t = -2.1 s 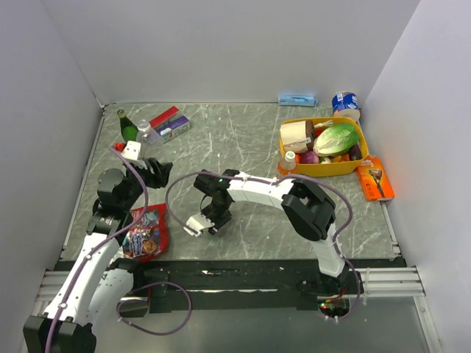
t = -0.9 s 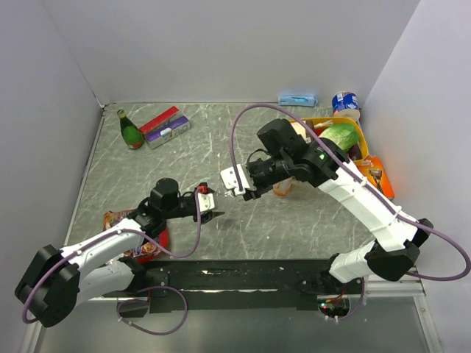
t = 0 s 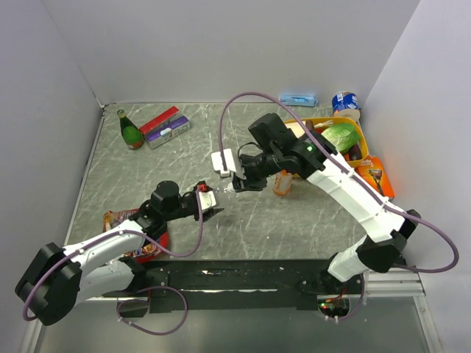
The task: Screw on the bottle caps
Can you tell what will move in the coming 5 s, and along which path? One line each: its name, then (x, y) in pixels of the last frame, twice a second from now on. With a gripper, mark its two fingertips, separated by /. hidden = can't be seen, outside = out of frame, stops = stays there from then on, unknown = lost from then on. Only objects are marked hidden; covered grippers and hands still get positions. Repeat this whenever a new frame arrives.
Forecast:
clear plastic bottle: (216, 198) (216, 195) (215, 193) (214, 191) (217, 198) (220, 205) (220, 208) (219, 206) (215, 189) (216, 185) (218, 199)
blue and white bottle cap: (231, 188) (229, 178) (225, 172) hidden (238, 189) (237, 193) (237, 199) hidden (227, 168) (230, 170) (235, 190)
robot's left gripper: (220, 193)/(224, 208) (213, 189)/(222, 202) (214, 189)/(224, 201) (217, 185)/(227, 197) (221, 190)/(229, 203) (223, 199)/(227, 214) (223, 198)/(227, 214) (222, 197)/(226, 213) (204, 177)/(214, 189) (203, 171)/(213, 182) (213, 193)/(218, 208)
robot's right gripper: (236, 190)/(234, 181) (232, 180)/(235, 173) (227, 173)/(230, 166) (226, 184)/(235, 163) (256, 187)/(256, 161) (250, 206)/(238, 189) (247, 208)/(236, 194) (242, 202)/(237, 195) (229, 172)/(233, 166) (221, 163)/(233, 156) (254, 198)/(247, 174)

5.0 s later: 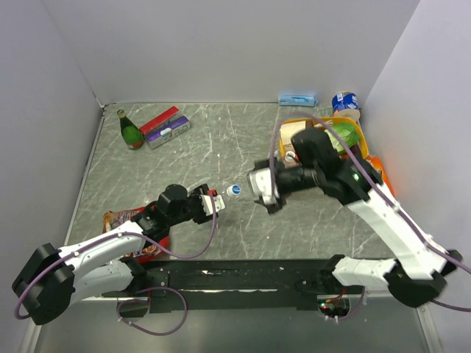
clear plastic bottle: (218, 199) (219, 201) (219, 201) (215, 191) (214, 187) (217, 192) (219, 195) (216, 190) (210, 179) (213, 180) (216, 188)
blue and white bottle cap: (235, 190) (234, 193) hidden hidden (230, 173) (235, 182) hidden hidden (221, 162) (224, 163) (234, 175)
robot's left gripper: (213, 194)/(218, 208) (214, 195)/(218, 210) (214, 194)/(218, 210) (198, 175)/(208, 187) (194, 169)/(203, 180) (208, 182)/(214, 197) (212, 186)/(217, 201) (210, 186)/(216, 201) (202, 174)/(212, 185) (203, 172)/(215, 182) (214, 184)/(220, 199)
robot's right gripper: (254, 198)/(247, 174) (241, 201)/(232, 187) (239, 198)/(234, 191) (226, 166)/(227, 160) (230, 151)/(237, 148) (250, 194)/(244, 172) (239, 194)/(230, 179) (235, 190)/(231, 181) (219, 162)/(222, 156) (221, 148)/(234, 142) (242, 181)/(236, 157)

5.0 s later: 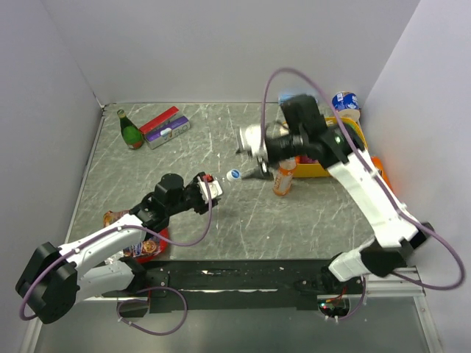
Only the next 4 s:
clear plastic bottle: (216, 188) (217, 189) (217, 189) (220, 183) (232, 172) (249, 176) stops
blue and white bottle cap: (234, 175) hidden hidden (231, 168) (237, 154) (249, 158) (247, 160) (244, 159) hidden
robot's left gripper: (214, 183)/(220, 198) (217, 187)/(222, 202) (217, 187)/(222, 202) (214, 178)/(223, 190) (208, 180)/(224, 201) (192, 182)/(209, 201) (192, 183)/(209, 201) (193, 183)/(209, 202) (185, 175)/(204, 190)
robot's right gripper: (242, 176)/(237, 153) (240, 190)/(231, 174) (236, 187)/(232, 180) (227, 170)/(228, 163) (230, 155)/(233, 148) (250, 162)/(253, 156) (249, 164)/(256, 151) (248, 165)/(255, 152) (250, 159)/(263, 139)

